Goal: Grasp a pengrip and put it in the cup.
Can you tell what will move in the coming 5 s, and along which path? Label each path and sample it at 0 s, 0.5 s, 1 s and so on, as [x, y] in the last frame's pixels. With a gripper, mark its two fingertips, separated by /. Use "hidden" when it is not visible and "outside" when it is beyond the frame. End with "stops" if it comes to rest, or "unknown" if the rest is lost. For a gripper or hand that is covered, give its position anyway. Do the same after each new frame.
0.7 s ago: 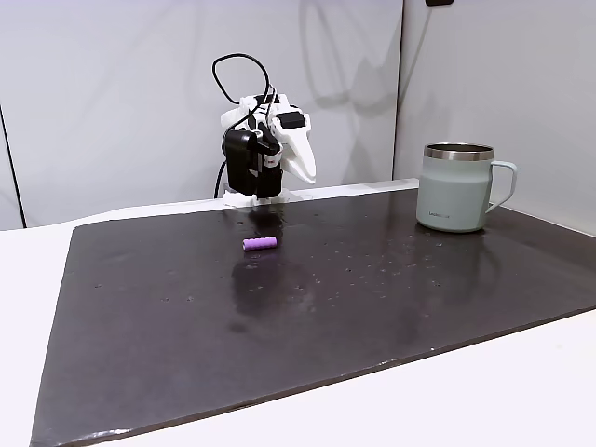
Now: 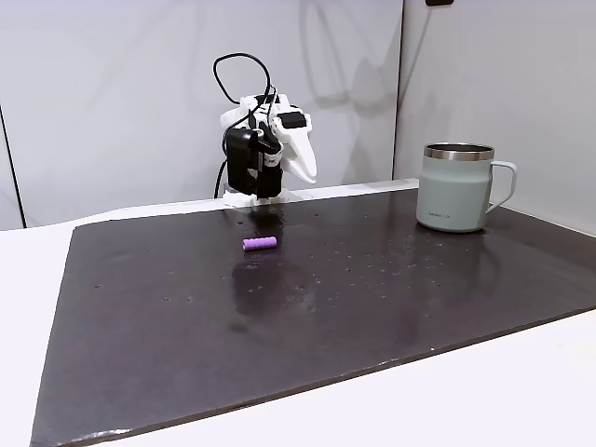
purple pen grip: [260, 243] [260, 243] [260, 243] [260, 243] [260, 243] [259, 242] [258, 241] [260, 216] [276, 153] [318, 103] [399, 112]
white robot gripper: [310, 183]/[315, 181] [290, 182]/[300, 176] [270, 181]/[286, 171] [254, 185]/[274, 174] [254, 210]/[273, 209] [253, 225]/[267, 229] [252, 234]/[258, 239] [254, 215]/[255, 220] [271, 153]/[273, 156] [312, 102]/[316, 104] [393, 112]/[401, 114]

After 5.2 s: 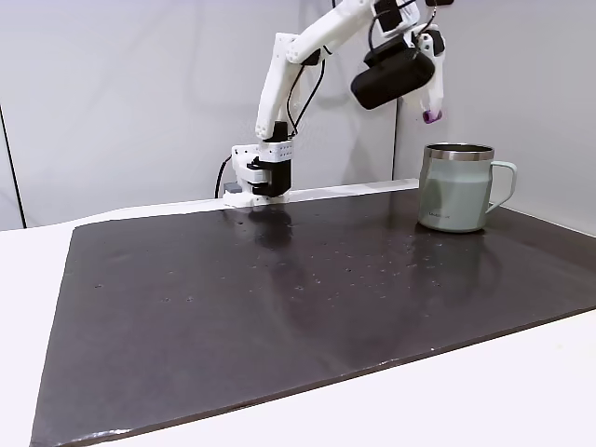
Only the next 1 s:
purple pen grip: [432, 115] [446, 125] hidden
white robot gripper: [426, 115]/[435, 117] [439, 121]/[458, 118] [444, 124]/[485, 107]

